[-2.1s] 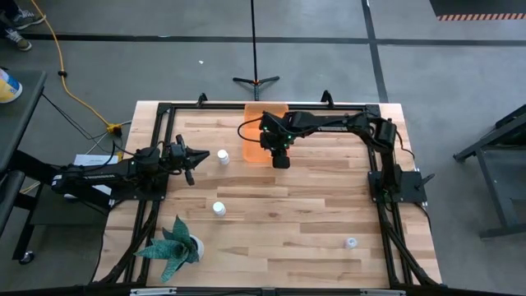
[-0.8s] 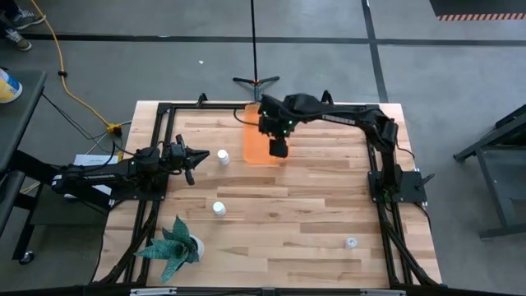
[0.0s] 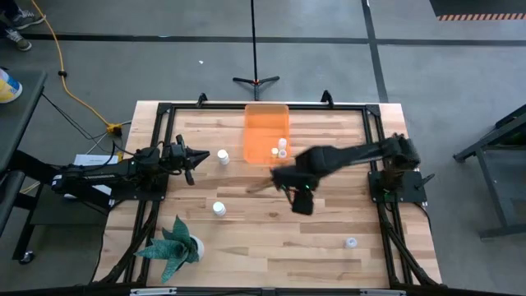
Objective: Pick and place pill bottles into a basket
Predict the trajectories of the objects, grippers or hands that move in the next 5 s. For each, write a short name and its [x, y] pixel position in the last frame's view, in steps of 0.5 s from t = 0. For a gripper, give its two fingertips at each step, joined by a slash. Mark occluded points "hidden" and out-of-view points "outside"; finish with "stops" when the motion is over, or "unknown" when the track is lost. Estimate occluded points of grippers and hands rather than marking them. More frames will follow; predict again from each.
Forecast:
small white pill bottle: [351, 243] hidden hidden hidden hidden hidden hidden hidden [291, 181] [269, 130] [266, 118]
robot's right gripper: [302, 195]/[304, 184] [338, 222]/[343, 215] [339, 248]/[342, 239] [349, 248]/[355, 233] [348, 248]/[353, 235] [350, 247]/[354, 235] [350, 246]/[352, 238] [328, 232]/[330, 225] [291, 187]/[292, 180] [267, 127]/[270, 121] [272, 118]/[275, 112]

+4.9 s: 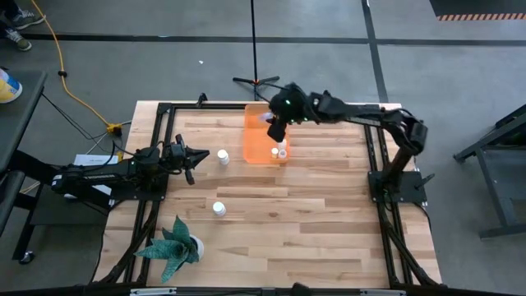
small white pill bottle: [266, 118] hidden hidden hidden hidden hidden [280, 133] stops
robot's right gripper: [267, 119]/[270, 112] [276, 126]/[279, 120] [282, 132]/[285, 127] [281, 134]/[285, 126] [267, 132]/[270, 124] [285, 166]/[285, 164] [315, 169]/[315, 169] [324, 172]/[324, 172] [323, 163]/[323, 162] [322, 159]/[322, 159] [323, 157]/[323, 157]

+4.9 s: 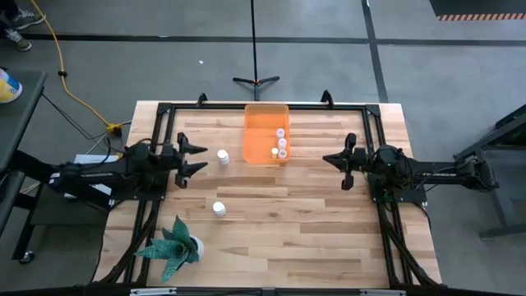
white pill bottle: [223, 157] [223, 157] [223, 157] [223, 157] [223, 157] [223, 157] [233, 148] [245, 144] [251, 148] stops
robot's left gripper: [207, 148]/[208, 163] [222, 149]/[225, 163] [225, 147]/[229, 160] [220, 143]/[226, 159] [220, 147]/[226, 163] [222, 151]/[225, 162] [231, 144]/[234, 155] [246, 137]/[248, 149] [250, 143]/[252, 154] stops

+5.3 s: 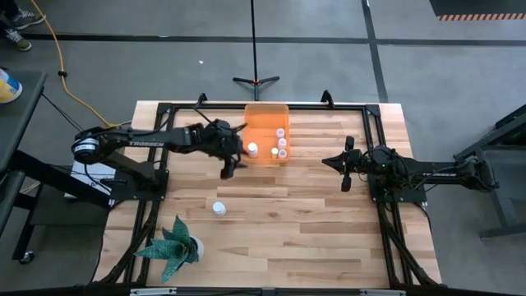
white pill bottle: [219, 209] [219, 209] [219, 209] [218, 210] [210, 213] [206, 214] [203, 213] [200, 211] hidden [257, 137] [267, 131]
robot's left gripper: [248, 154]/[247, 167] [225, 195]/[224, 208] [222, 199]/[222, 214] [221, 199]/[221, 213] [210, 201]/[218, 212] [202, 204]/[213, 211] [202, 204]/[213, 211] [202, 204]/[208, 212] [234, 163]/[238, 174] [259, 125]/[263, 135] [269, 126]/[274, 135]

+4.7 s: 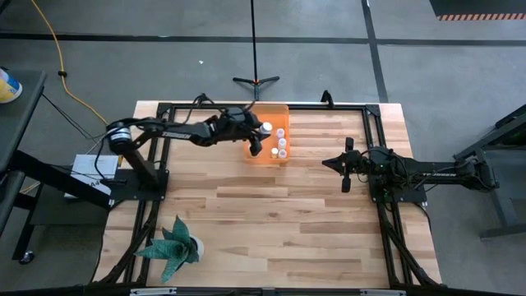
white pill bottle: [265, 129] [268, 132] [269, 134] [270, 140] [269, 144] stops
robot's left gripper: [265, 124]/[270, 134] [269, 129]/[274, 138] [268, 132]/[273, 141] [270, 132]/[274, 143] [271, 132]/[275, 142] [268, 141]/[268, 147] [225, 158]/[225, 161] [209, 166]/[209, 167] [208, 167]/[208, 168] [208, 169]/[208, 171] [208, 175]/[208, 177]

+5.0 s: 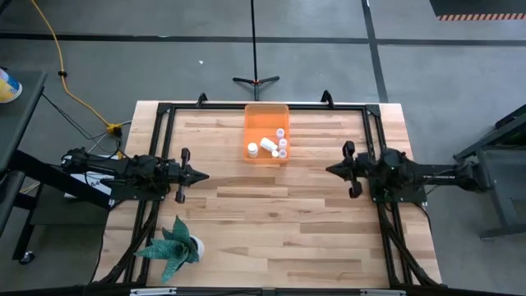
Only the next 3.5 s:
robot's left gripper: [208, 175]/[208, 177] [208, 181]/[206, 186] stops

